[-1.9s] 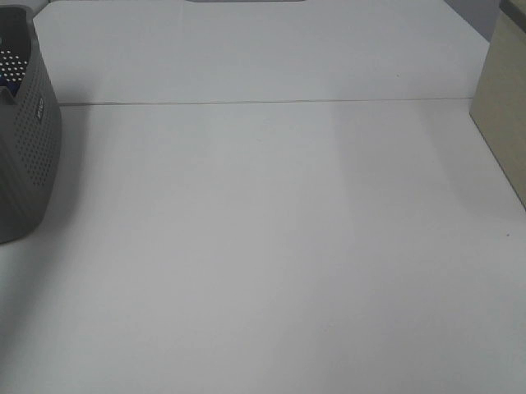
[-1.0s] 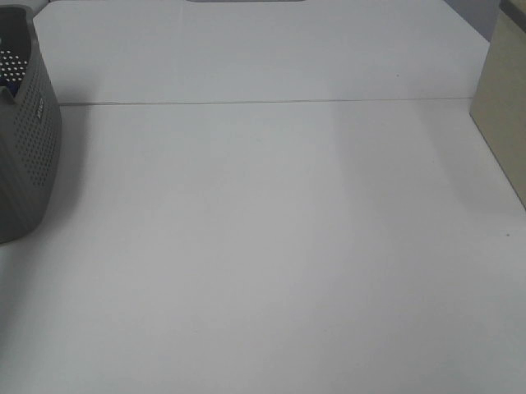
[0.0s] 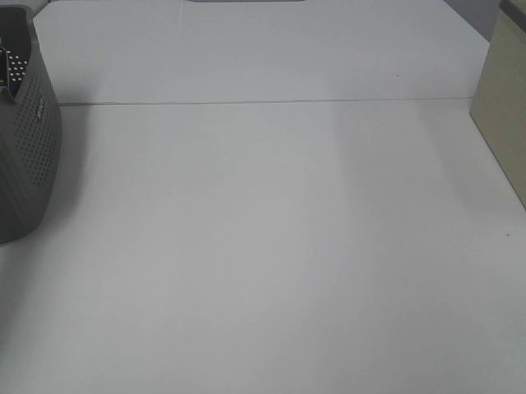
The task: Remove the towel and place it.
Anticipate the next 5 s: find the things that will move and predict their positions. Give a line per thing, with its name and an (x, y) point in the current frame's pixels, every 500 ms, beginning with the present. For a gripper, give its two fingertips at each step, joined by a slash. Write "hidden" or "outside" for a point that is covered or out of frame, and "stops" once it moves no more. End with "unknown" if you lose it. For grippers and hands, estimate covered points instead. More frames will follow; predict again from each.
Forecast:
blue towel: (8, 85) (8, 85) (8, 85) (8, 79) (59, 34) (82, 37) (104, 40) (125, 43) (125, 46) (137, 46) (129, 37)
right gripper: outside outside outside outside outside outside outside (243, 5)/(243, 14) (207, 25)/(212, 39) (226, 13)/(229, 22) outside

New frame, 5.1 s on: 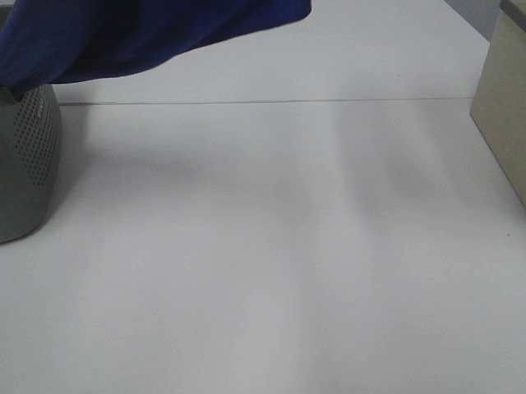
blue towel: (125, 34) (155, 51) (360, 98) (305, 85) (251, 71) (256, 68) (262, 64) (261, 64) (253, 65) (263, 64) (260, 68)

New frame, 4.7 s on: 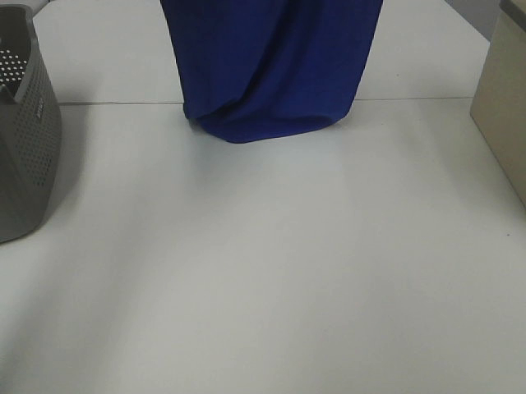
blue towel: (269, 63) (255, 70) (238, 82) (254, 114) (267, 185) (268, 272) (268, 283) (269, 289) stops
right gripper: outside outside outside (455, 3)/(460, 12) (461, 113)/(470, 131) (455, 295)/(464, 313) outside outside outside outside outside

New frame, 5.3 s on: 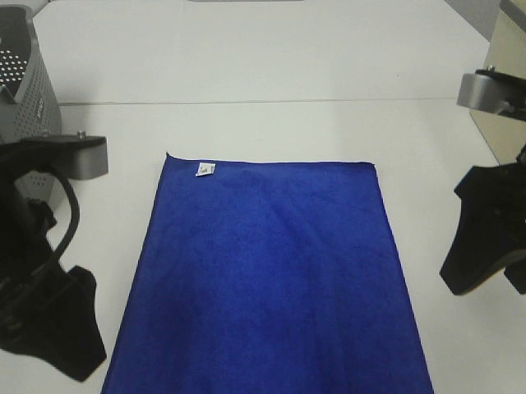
blue towel: (269, 291) (269, 291) (269, 291) (269, 291) (269, 291) (269, 291) (269, 291) (269, 291) (270, 290) (273, 286) (276, 272)
left gripper: (84, 380)/(8, 378) (80, 207)/(24, 207) (147, 144)/(105, 159) (175, 144)/(136, 160) (180, 160)/(143, 173) (174, 171)/(137, 181) (176, 178)/(139, 187) (183, 178)/(148, 188) (196, 183)/(181, 188) (195, 177)/(191, 178) (202, 138)/(198, 140)
right gripper: (453, 293)/(523, 293) (445, 146)/(493, 176) (438, 84)/(475, 116) (415, 118)/(450, 147) (387, 144)/(420, 168) (369, 169)/(403, 185) (365, 166)/(398, 184) (354, 164)/(386, 182) (350, 175)/(365, 183) (358, 170)/(362, 172) (357, 130)/(362, 135)

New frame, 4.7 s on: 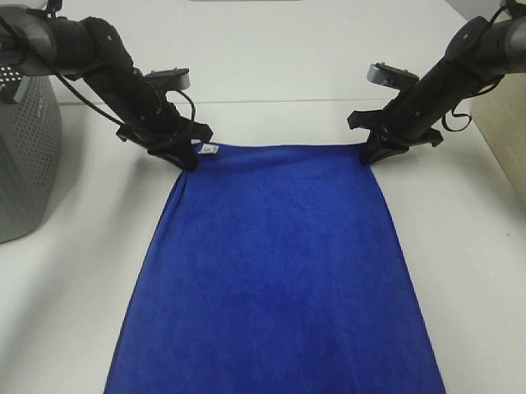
blue towel: (275, 282) (278, 263) (278, 251) (274, 249) (273, 253) (273, 256) (273, 261) stops
left gripper: (195, 169)/(191, 171) (208, 111)/(205, 114) (216, 77)/(214, 81) (218, 81)/(215, 85) (217, 82)/(213, 88) (214, 82)/(209, 90) (209, 83)/(197, 98) (193, 87)/(177, 99) (173, 61)/(131, 61) (162, 48)/(106, 41) outside
right gripper: (362, 162)/(365, 164) (353, 103)/(359, 109) (347, 65)/(354, 73) (345, 62)/(352, 70) (343, 72)/(348, 83) (344, 78)/(347, 94) (351, 94)/(354, 116) (355, 98)/(358, 121) (377, 70)/(413, 77) (390, 55)/(442, 53) outside

